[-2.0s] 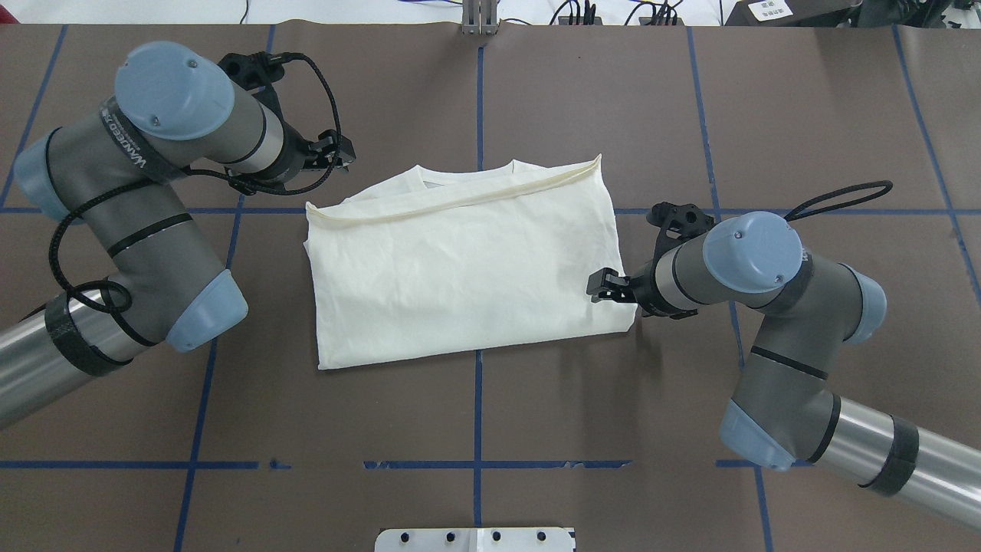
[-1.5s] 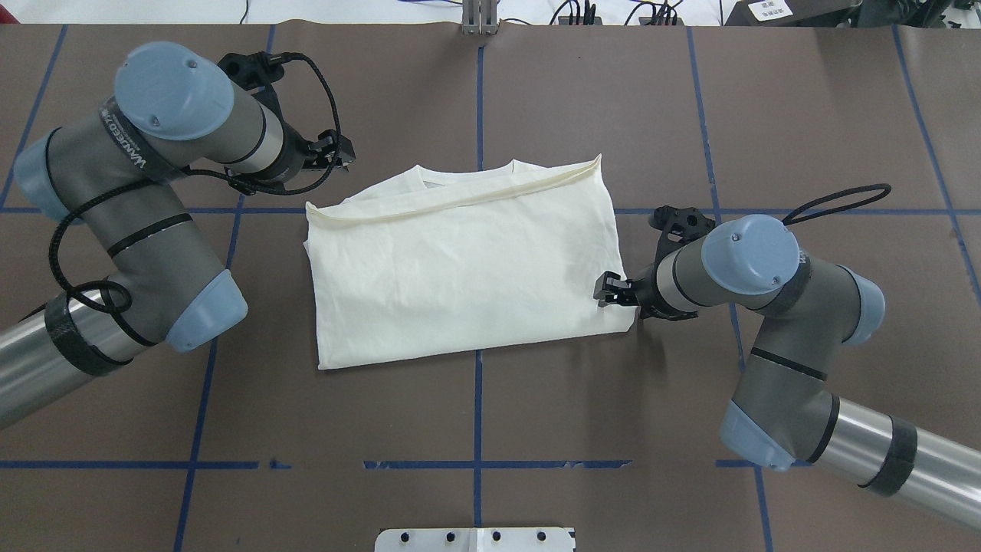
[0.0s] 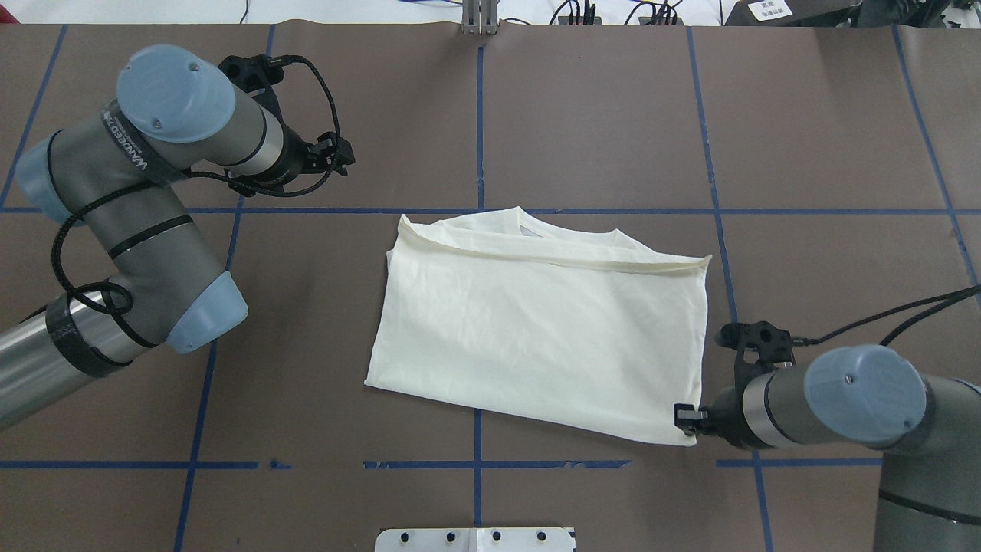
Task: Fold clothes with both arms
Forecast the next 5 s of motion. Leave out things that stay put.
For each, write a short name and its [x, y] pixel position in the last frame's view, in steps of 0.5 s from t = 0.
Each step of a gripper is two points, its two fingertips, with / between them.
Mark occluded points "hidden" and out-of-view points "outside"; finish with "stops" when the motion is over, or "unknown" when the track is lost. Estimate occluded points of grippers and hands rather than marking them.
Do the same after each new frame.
cream T-shirt: [543, 327] [572, 374] [576, 383] [576, 383] [576, 383] [576, 383] [576, 383] [572, 382] [550, 372] [522, 350] [496, 317]
robot's left gripper: [284, 188]/[341, 170] [285, 189]/[341, 172] [307, 216]/[363, 195] [364, 337]/[413, 308] [380, 407]/[422, 380] [380, 408]/[417, 384] [383, 399]/[412, 381] [391, 392]/[405, 383] [390, 360]/[391, 359] [360, 267]/[361, 266] [374, 194]/[375, 193]
robot's right gripper: [686, 423]/[687, 423] [696, 519]/[698, 520] [658, 499]/[698, 504] [616, 423]/[675, 435] [604, 406]/[662, 420] [603, 403]/[661, 417] [603, 403]/[661, 417] [605, 403]/[662, 417] [606, 402]/[664, 416] [609, 398]/[667, 412] [612, 395]/[670, 410]

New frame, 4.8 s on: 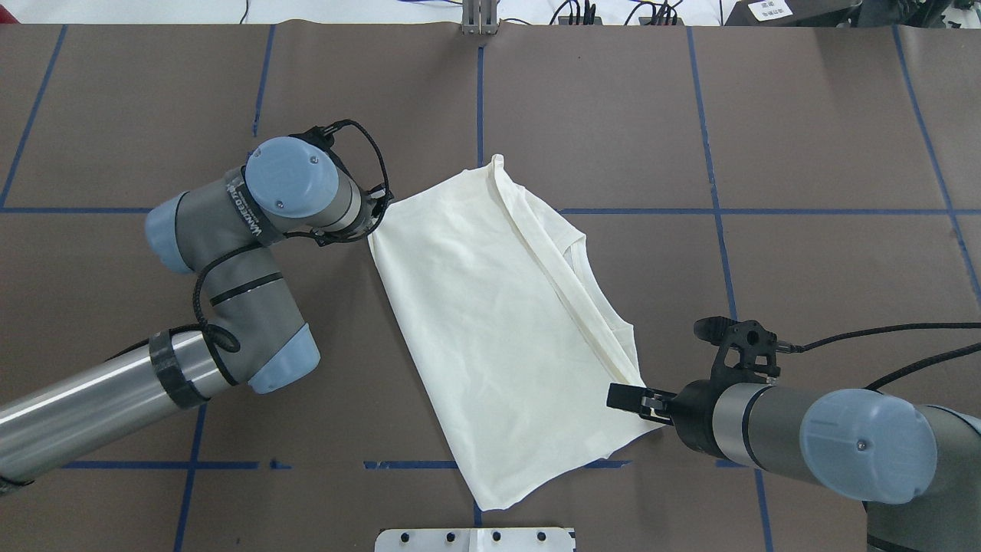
cream T-shirt: [504, 333] [487, 300] [475, 277] [468, 265] stops
robot's left gripper: [367, 222]/[368, 221] [383, 171]/[385, 170] [391, 138]/[392, 138] [373, 118]/[396, 108] [337, 129]/[387, 113] [308, 156]/[365, 141] [307, 169]/[366, 154] stops
robot's right gripper: [611, 396]/[669, 411] [613, 394]/[670, 409] [612, 393]/[670, 408] [611, 391]/[668, 406] [591, 375]/[648, 387] [539, 367]/[600, 367] [533, 373]/[592, 366] [542, 386]/[600, 377] [549, 392]/[607, 383] [564, 379]/[622, 371] [593, 364]/[651, 356]

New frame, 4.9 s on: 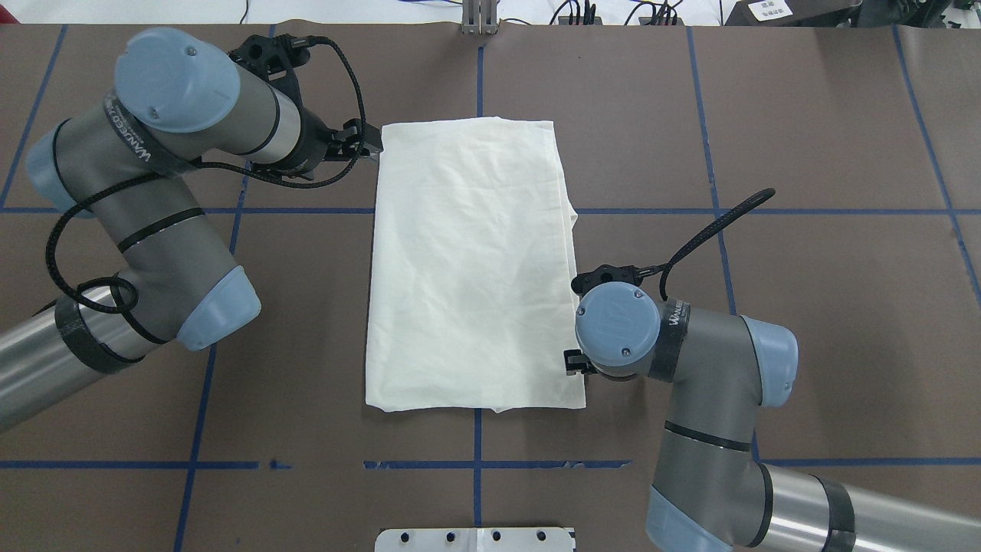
robot's left gripper: [314, 172]/[372, 157] [316, 177]/[374, 161] [339, 276]/[392, 248] [363, 376]/[412, 339] [354, 399]/[398, 365] [356, 401]/[392, 372] [365, 408]/[392, 388] [367, 409]/[391, 391] [378, 397]/[381, 395] [382, 398]/[384, 397] [387, 398]/[388, 398]
robot's right gripper: [590, 368]/[648, 360] [579, 341]/[639, 335] [544, 328]/[607, 325] [533, 323]/[597, 323] [531, 317]/[595, 318] [532, 315]/[596, 316] [534, 313]/[597, 315] [534, 312]/[598, 314] [536, 309]/[599, 311] [535, 315]/[599, 321] [525, 349]/[585, 370]

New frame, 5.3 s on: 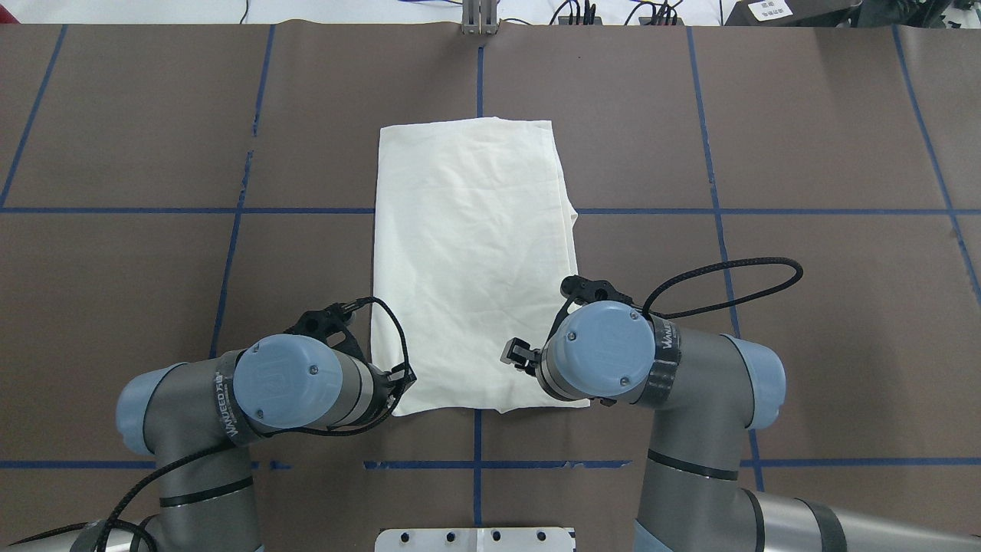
cream T-shirt: [474, 267] [474, 267] [474, 267] [474, 267] [474, 267] [474, 267] [471, 291] [467, 320] [464, 344] [464, 316] [463, 290]
robot's left gripper: [387, 398]/[389, 398] [388, 397]/[390, 397] [390, 397]/[392, 396] [390, 397]/[392, 396] [390, 396]/[392, 395] [390, 394]/[391, 393] [390, 396]/[391, 395] [392, 435]/[394, 434] [382, 484]/[384, 484] [381, 427]/[383, 426] [367, 307]/[369, 307]
robot's right gripper: [524, 365]/[581, 389] [522, 383]/[577, 406] [523, 390]/[578, 412] [532, 394]/[564, 407] [534, 393]/[562, 404] [544, 395]/[548, 396] [535, 393]/[538, 394] [542, 424]/[546, 426] [542, 450]/[546, 452] [533, 381]/[537, 382] [523, 296]/[526, 297]

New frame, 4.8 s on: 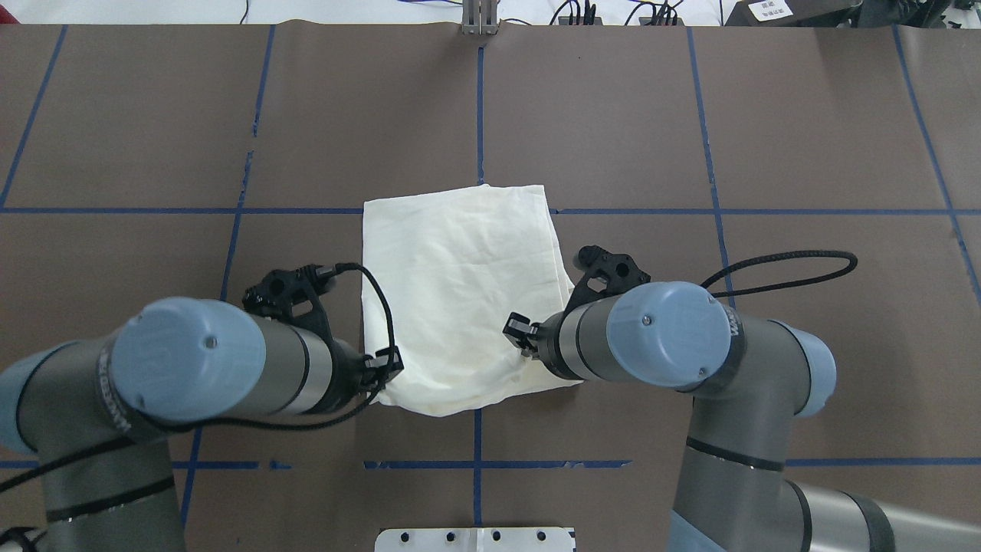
cream T-shirt: [464, 301] [462, 277] [461, 261] [460, 253] stops
robot's left gripper: [374, 357]/[376, 356] [362, 273]/[364, 272] [371, 220]/[372, 219] [373, 193]/[374, 192] [353, 175]/[384, 163] [336, 182]/[387, 168] [365, 218]/[413, 205] [370, 229]/[416, 218] [389, 249]/[434, 239] [390, 282]/[434, 275] [387, 297]/[431, 291]
robot's right gripper: [527, 333]/[530, 335] [516, 259]/[519, 261] [506, 212]/[509, 214] [511, 195]/[514, 197] [504, 168]/[538, 190] [504, 158]/[551, 187] [516, 159]/[564, 187] [520, 155]/[568, 184] [527, 155]/[576, 183] [532, 148]/[582, 177] [539, 138]/[588, 168]

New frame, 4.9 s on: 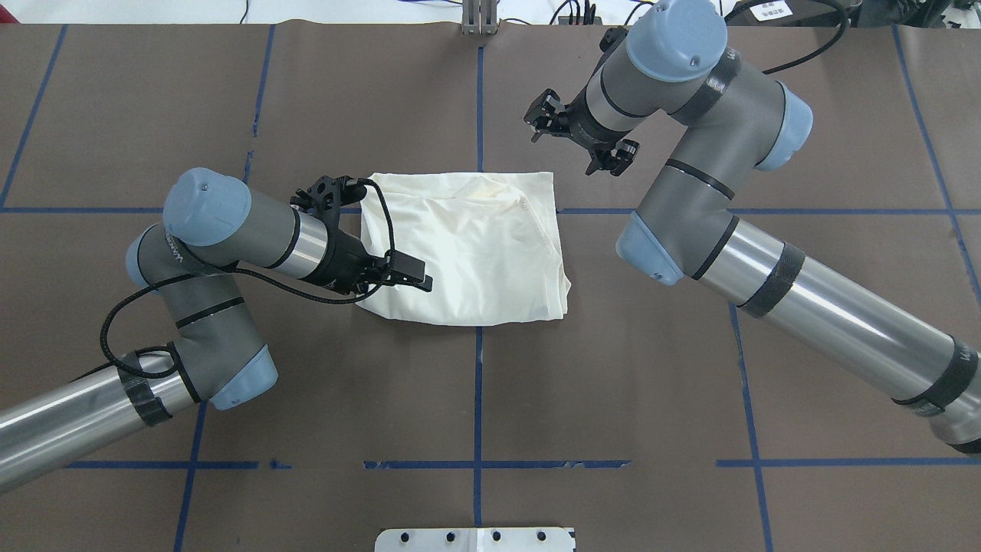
cream T-shirt: [461, 248] [459, 262] [456, 277] stops
robot's left gripper: [386, 293]/[430, 287] [385, 335]/[429, 332] [399, 371]/[444, 369] [373, 387]/[417, 384] [306, 346]/[349, 342] [189, 249]/[235, 249] [23, 148]/[82, 163] outside outside outside outside
robot's right gripper: [538, 139]/[587, 169] [542, 134]/[591, 164] [548, 135]/[598, 164] [557, 138]/[607, 166] [602, 142]/[654, 165] [702, 159]/[762, 165] [862, 180]/[923, 173] outside outside outside outside

